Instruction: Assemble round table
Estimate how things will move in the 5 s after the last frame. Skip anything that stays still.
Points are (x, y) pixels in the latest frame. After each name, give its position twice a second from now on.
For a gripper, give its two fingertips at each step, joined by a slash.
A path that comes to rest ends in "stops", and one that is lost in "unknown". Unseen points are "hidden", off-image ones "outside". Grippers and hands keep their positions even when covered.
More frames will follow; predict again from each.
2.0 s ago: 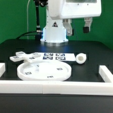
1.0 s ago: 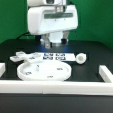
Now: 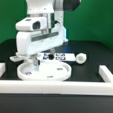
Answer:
white round tabletop: (44, 71) (44, 71) (45, 71) (45, 71) (47, 71) (59, 73) (71, 74) (74, 75) stops
gripper: (38, 64)/(50, 59) (38, 69)/(50, 64) (39, 71)/(49, 65) (41, 70)/(48, 66) (43, 70)/(50, 67) (55, 72)/(62, 69) (68, 74)/(74, 70) (71, 75)/(77, 71) (70, 75)/(78, 70) (63, 62)/(74, 58) (60, 54)/(72, 51)

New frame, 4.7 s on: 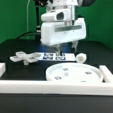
gripper: (60, 56)/(72, 53) (60, 54)/(72, 51) (57, 54)/(73, 53) (65, 55)/(81, 55) (68, 55)/(83, 55) (70, 55)/(86, 55) (71, 55)/(87, 55) (74, 55)/(89, 55) (72, 59)/(87, 60) (72, 60)/(87, 61) (76, 60)/(85, 61)

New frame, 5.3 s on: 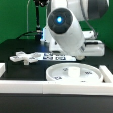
white cylindrical table leg: (80, 55) (80, 45) (79, 47) (78, 45) (74, 48) (73, 51) (76, 51) (75, 55) (75, 57) (75, 58) (75, 58)
gripper: (76, 58)/(85, 58) (75, 47)/(85, 46) (74, 50)/(84, 48) (73, 45)/(85, 43) (68, 44)/(81, 42) (65, 44)/(77, 43) (70, 45)/(83, 44) (70, 47)/(82, 47) (69, 50)/(81, 49) (70, 52)/(82, 51) (67, 53)/(84, 52)

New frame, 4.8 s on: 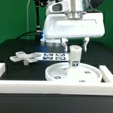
gripper: (70, 52)/(82, 52) (65, 51)/(84, 50) (64, 44)/(84, 43) (62, 49)/(82, 47) (68, 50)/(87, 47) (66, 53)/(85, 49) (63, 55)/(82, 51) (68, 55)/(80, 52) (68, 54)/(80, 53) (66, 52)/(78, 53) (72, 51)/(79, 53)

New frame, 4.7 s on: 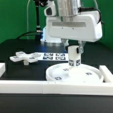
gripper: (69, 51)/(78, 53) (72, 51)/(77, 53) (75, 50)/(78, 54) (77, 51)/(73, 54) (81, 51)/(72, 55) (79, 50)/(77, 55) (76, 50)/(85, 53) (74, 51)/(89, 52) (69, 52)/(89, 51) (69, 53)/(89, 49) (70, 55)/(85, 50)

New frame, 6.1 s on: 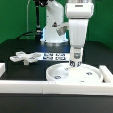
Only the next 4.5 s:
gripper: (78, 58)/(78, 52) (78, 59)/(74, 53) (76, 58)/(74, 54) (74, 58)/(74, 54) (70, 58)/(76, 54) (69, 58)/(79, 55) (68, 57)/(80, 56) (68, 56)/(80, 57) (70, 55)/(78, 58) (75, 55)/(78, 59)

